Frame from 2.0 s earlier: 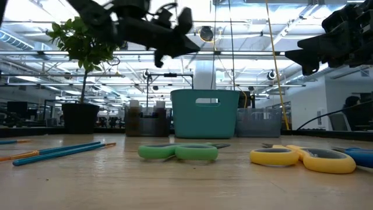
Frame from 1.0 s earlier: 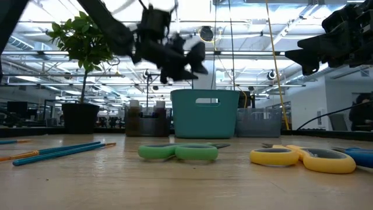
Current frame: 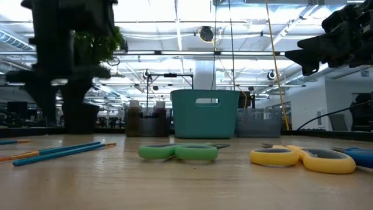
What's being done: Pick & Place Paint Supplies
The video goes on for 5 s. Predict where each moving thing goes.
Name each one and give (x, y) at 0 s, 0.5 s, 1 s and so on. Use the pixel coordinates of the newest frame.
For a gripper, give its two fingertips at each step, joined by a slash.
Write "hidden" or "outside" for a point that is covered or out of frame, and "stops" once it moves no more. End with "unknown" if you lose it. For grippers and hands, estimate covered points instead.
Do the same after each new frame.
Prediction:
thin blue paintbrush: (8, 142) (8, 142) (34, 131) (60, 120) (154, 68) (188, 61) (203, 61) (203, 68) (199, 82) (199, 94) hidden
robot's left gripper: (50, 123)/(70, 124) (12, 149)/(35, 151) (23, 150)/(25, 150) (95, 114)/(95, 113) (172, 41)/(172, 41) (198, 28)/(198, 28) (205, 37)/(205, 37) (205, 37)/(205, 37) (199, 46)/(199, 46) (201, 74)/(201, 73) (194, 76)/(200, 70)
robot's right gripper: (296, 48)/(286, 57) (296, 48)/(286, 57) (296, 48)/(286, 57) (296, 48)/(286, 57) (296, 50)/(285, 59) (295, 27)/(285, 38) (276, 43)/(275, 52) (242, 46)/(242, 55) (227, 59)/(229, 66) stops

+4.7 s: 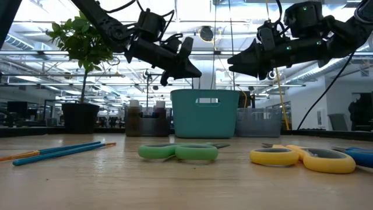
blue paintbrush with gold ferrule: (49, 151) (49, 151) (49, 151) (49, 151) (49, 151) (49, 152) (67, 139) (89, 123) (111, 107) (167, 78) (193, 68)
blue paintbrush with gold ferrule: (64, 153) (64, 153) (64, 153) (64, 153) (64, 153) (64, 153) (68, 155) (74, 156) (79, 157) stops
robot's left gripper: (200, 75)/(201, 74) (191, 61)/(198, 54) (142, 79)/(147, 66) (72, 121)/(50, 112) (19, 161)/(19, 158) outside/(1, 182) outside (16, 169)/(17, 169) (86, 111)/(86, 111) (158, 75)/(158, 75) (175, 71)/(175, 71)
robot's right gripper: (227, 59)/(229, 66) (231, 57)/(232, 63) (245, 54)/(245, 60) (245, 50)/(244, 57) (244, 46)/(243, 53) (244, 45)/(243, 53) (244, 45)/(243, 53) (244, 45)/(243, 53) (244, 44)/(243, 53) (240, 42)/(236, 52) (224, 53)/(221, 64)

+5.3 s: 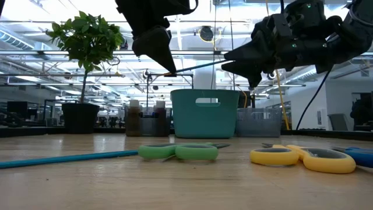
blue paintbrush with gold ferrule: (194, 68) (194, 68) (194, 68) (191, 67) (187, 67) (182, 66) (189, 80) (203, 103) hidden hidden hidden
robot's left gripper: (175, 71)/(175, 71) (175, 71)/(175, 71) (175, 71)/(175, 71) (175, 71)/(175, 71) (176, 60)/(179, 63) (163, 28)/(173, 24) (136, 67)/(147, 64) (139, 71)/(150, 67) (146, 69)/(157, 63) (148, 82)/(157, 70) (130, 147)/(125, 134)
robot's right gripper: (223, 53)/(221, 62) (223, 55)/(222, 61) (223, 57)/(222, 60) (222, 58)/(222, 58) (222, 56)/(222, 56) (217, 52)/(217, 52) (214, 61)/(214, 61) (220, 84)/(220, 84) (204, 81)/(207, 84) (204, 45)/(205, 53) (225, 22)/(221, 32)

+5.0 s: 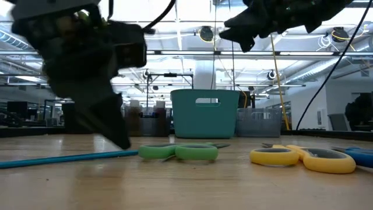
blue paintbrush with gold ferrule: (80, 157) (79, 165) (79, 165) (79, 165) (39, 150) (20, 145) (9, 143) (13, 138) (42, 126) (71, 114) (122, 84)
robot's left gripper: (130, 147)/(125, 134) (111, 178)/(114, 178) (112, 173)/(115, 175) (119, 134)/(117, 134) (88, 202)/(87, 202) (83, 96)/(84, 95) outside/(23, 134) outside/(13, 146) (16, 149)/(18, 149) (81, 118)/(81, 118) (157, 50)/(157, 50)
robot's right gripper: (225, 22)/(221, 32) (238, 21)/(234, 30) (240, 16)/(236, 24) (240, 16)/(236, 25) (240, 18)/(236, 26) (241, 20)/(237, 28) stops

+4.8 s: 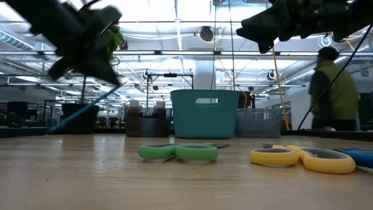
blue paintbrush with gold ferrule: (89, 107) (173, 50) (172, 103) (172, 139) (172, 139) (169, 139) (165, 129) (174, 92) (175, 91) stops
robot's left gripper: (121, 85)/(121, 85) (181, 27)/(181, 27) (183, 36)/(183, 36) (153, 94)/(156, 93) (136, 147)/(137, 150) (132, 153)/(132, 153) (145, 121)/(145, 121) (155, 92)/(155, 92) stops
robot's right gripper: (240, 20)/(237, 27) (227, 17)/(225, 27) (204, 23)/(202, 36) (202, 54)/(200, 63) (202, 54)/(200, 64) (203, 56)/(201, 65) (205, 57)/(202, 67) (212, 64)/(206, 73) (211, 79)/(209, 84) (211, 81)/(210, 83) (212, 84)/(212, 84)

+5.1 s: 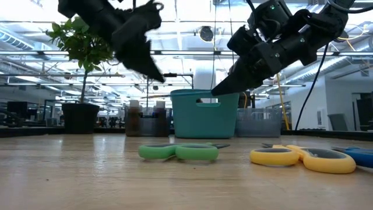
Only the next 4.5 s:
blue paintbrush with gold ferrule: (178, 94) (190, 64) hidden hidden hidden hidden hidden hidden hidden hidden
robot's left gripper: (165, 82)/(166, 82) (175, 21)/(178, 13) (178, 28)/(180, 21) (178, 33)/(181, 25) (182, 29)/(185, 22) (183, 26)/(186, 19) outside (120, 21)/(117, 15) (108, 58)/(106, 52) (110, 61)/(108, 55)
robot's right gripper: (212, 85)/(212, 85) (216, 63)/(216, 63) (223, 87)/(224, 87) (213, 79)/(218, 82) (245, 8)/(240, 21) outside/(280, 1) outside outside outside outside

